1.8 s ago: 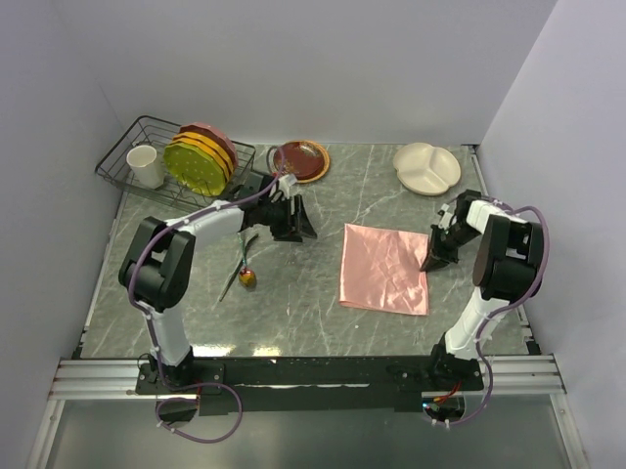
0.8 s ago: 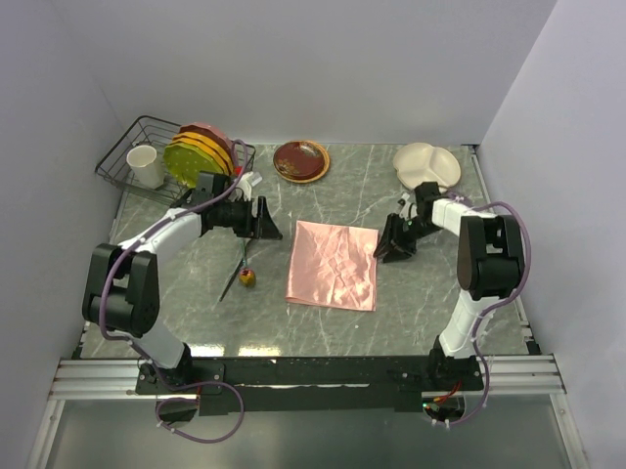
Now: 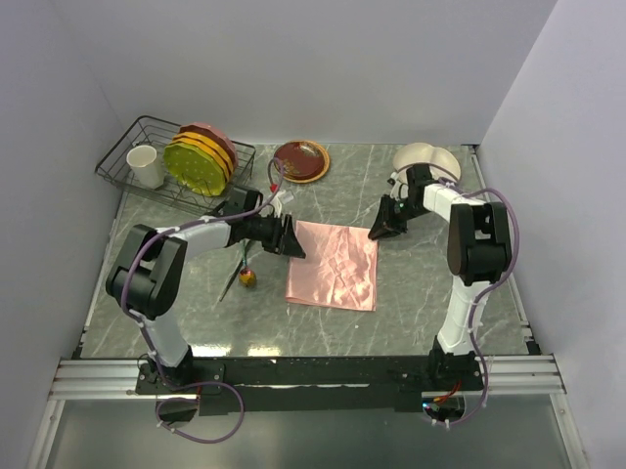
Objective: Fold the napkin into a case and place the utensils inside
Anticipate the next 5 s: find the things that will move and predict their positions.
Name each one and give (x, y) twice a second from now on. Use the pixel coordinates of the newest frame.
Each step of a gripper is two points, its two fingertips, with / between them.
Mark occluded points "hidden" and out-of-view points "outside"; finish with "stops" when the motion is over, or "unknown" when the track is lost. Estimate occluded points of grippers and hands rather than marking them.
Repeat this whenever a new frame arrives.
robot's left gripper: (298, 253)/(305, 255) (297, 259)/(305, 261) (281, 159)/(303, 181) (315, 208)/(327, 200) (325, 223)/(332, 208) (320, 225)/(327, 209) (319, 225)/(327, 210) (319, 225)/(326, 211) (313, 237)/(319, 229) (314, 265)/(321, 254) (311, 267)/(319, 259)
robot's right gripper: (369, 236)/(372, 237) (366, 232)/(369, 234) (369, 156)/(391, 155) (339, 199)/(348, 218) (328, 204)/(335, 224) (336, 207)/(345, 225) (340, 194)/(349, 209) (333, 218)/(342, 235) (337, 218)/(347, 235) (337, 217)/(348, 233) (334, 216)/(348, 229)

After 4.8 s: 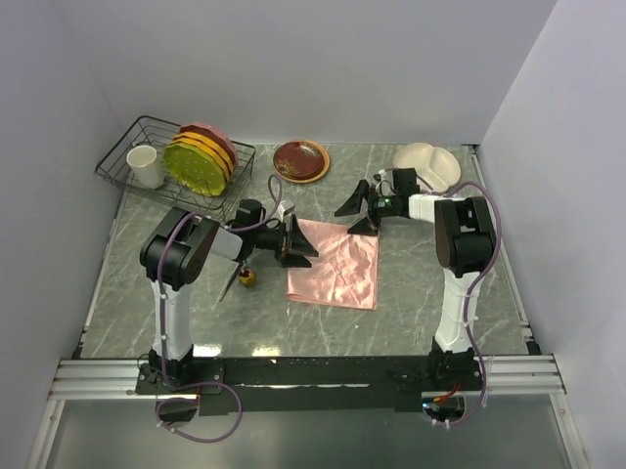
robot's left gripper: (311, 265)/(318, 255) (309, 282)/(316, 277) (316, 292)/(323, 286) (317, 304)/(324, 297) (313, 301)/(319, 294) (317, 283)/(322, 277) (313, 288)/(318, 279) (317, 292)/(323, 285) (314, 299)/(321, 287) (322, 256)/(328, 246) (318, 250)/(327, 241)
robot's right gripper: (335, 215)/(348, 231) (332, 235)/(347, 246) (331, 279)/(347, 292) (334, 278)/(348, 292) (335, 278)/(349, 292) (335, 278)/(349, 292) (335, 279)/(349, 292) (335, 278)/(349, 292) (335, 278)/(350, 292) (335, 278)/(350, 292) (337, 276)/(353, 288)

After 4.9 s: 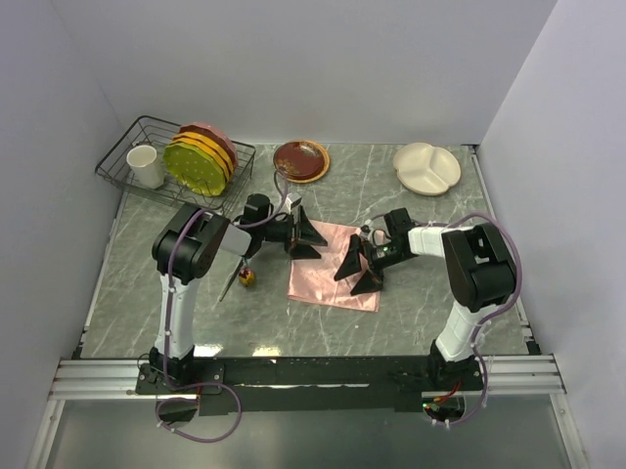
pink satin napkin: (335, 266) (336, 265) (336, 265) (339, 266) (339, 267) (339, 268) (330, 277) stops
robot's left gripper: (320, 255)/(327, 244) (296, 229)/(305, 252) (294, 316)/(294, 322) (287, 301)/(288, 307) (282, 298)/(284, 305) (282, 299)/(285, 310) (271, 268)/(278, 279) (282, 271)/(284, 286) (299, 321)/(296, 332) (306, 321)/(302, 331) (307, 324)/(307, 324)
robot's right gripper: (335, 278)/(351, 292) (342, 216)/(361, 216) (345, 225)/(366, 226) (350, 241)/(371, 240) (352, 217)/(374, 217) (356, 234)/(377, 233) (352, 274)/(371, 280) (368, 273)/(385, 277) (366, 276)/(374, 277) (369, 287)/(376, 289) (369, 287)/(376, 289)

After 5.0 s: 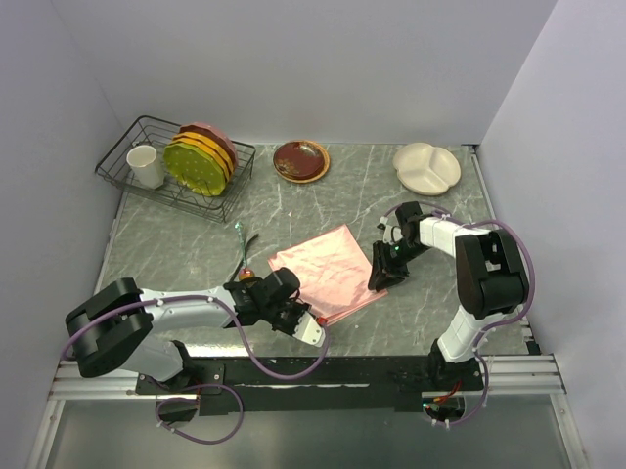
robot's left gripper: (307, 324)/(307, 324) (314, 301)/(314, 301) (304, 310)/(298, 325) (304, 322)/(300, 332) (305, 321)/(305, 321) (324, 263)/(324, 263) (332, 240)/(332, 240) (333, 237)/(333, 237) (335, 229)/(335, 229) (334, 228)/(334, 228) (323, 208)/(331, 221)
robot's right gripper: (369, 287)/(376, 289) (367, 279)/(376, 280) (365, 272)/(374, 273) (364, 274)/(374, 276) (364, 274)/(375, 276) (367, 265)/(378, 267) (371, 254)/(381, 257) (369, 254)/(378, 257) (367, 254)/(376, 257) (360, 259)/(368, 262) (355, 255)/(364, 259)

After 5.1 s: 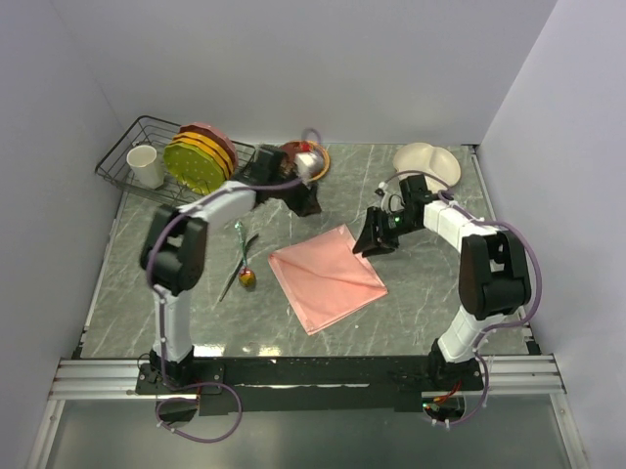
robot's left gripper: (313, 200)/(322, 212) (306, 253)/(314, 248) (306, 262)/(313, 255) (303, 261)/(309, 254) (302, 261)/(308, 254) (303, 261)/(308, 254) (303, 261)/(308, 254) (303, 260)/(308, 254) (301, 260)/(307, 254) (302, 257)/(307, 251) (337, 277)/(341, 272)
robot's right gripper: (353, 251)/(361, 255) (318, 253)/(328, 259) (314, 265)/(324, 272) (334, 271)/(342, 278) (349, 276)/(358, 283) (357, 259)/(365, 260) (333, 259)/(344, 261) (316, 277)/(329, 284) (342, 280)/(353, 290) (349, 287)/(360, 296) (355, 281)/(361, 284)

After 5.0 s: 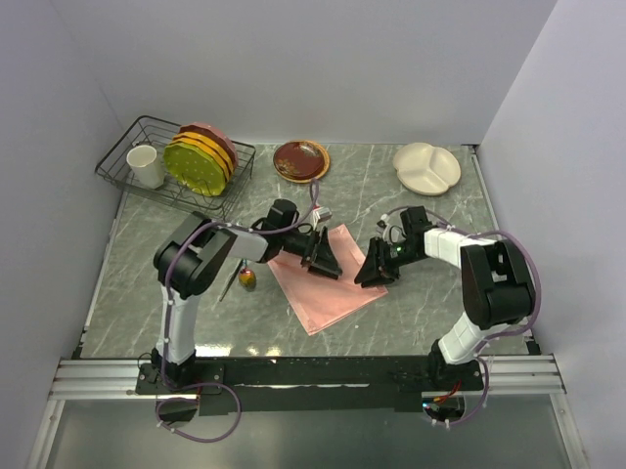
pink satin napkin: (327, 278) (327, 278) (327, 278) (327, 278) (324, 281) (321, 285) (320, 290) (320, 294) stops
robot's left gripper: (337, 277)/(341, 272) (329, 275)/(335, 268) (297, 260)/(301, 253) (290, 235)/(295, 236) (291, 244)/(299, 250) (307, 225)/(315, 232) (323, 245)/(327, 250) (326, 255)/(327, 257) stops
robot's right gripper: (355, 281)/(361, 284) (359, 286)/(364, 289) (360, 287)/(364, 289) (356, 263)/(362, 265) (354, 250)/(360, 250) (352, 283)/(357, 283) (360, 272)/(370, 274) (352, 244)/(372, 245) (346, 245)/(359, 244) (343, 248)/(351, 250) (343, 253)/(349, 256)

